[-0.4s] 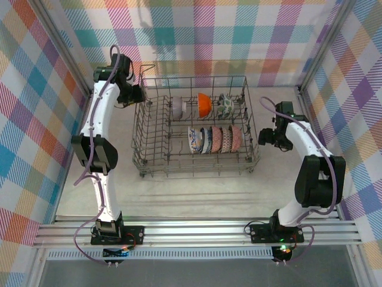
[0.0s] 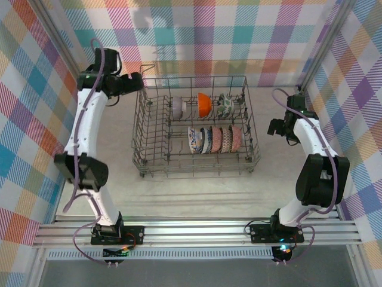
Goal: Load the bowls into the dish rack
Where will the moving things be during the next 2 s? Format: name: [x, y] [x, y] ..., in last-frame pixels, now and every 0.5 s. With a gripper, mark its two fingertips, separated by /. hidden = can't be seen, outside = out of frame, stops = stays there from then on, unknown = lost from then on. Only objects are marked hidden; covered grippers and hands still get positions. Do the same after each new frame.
robot's left gripper: [115, 91]/[137, 84] [92, 138]/[113, 127] [109, 148]/[130, 142] [114, 149]/[133, 144] [113, 146]/[133, 142]
robot's right gripper: [274, 132]/[295, 138] [270, 137]/[291, 143] [258, 138]/[278, 140] [258, 136]/[278, 137] [258, 136]/[278, 137]

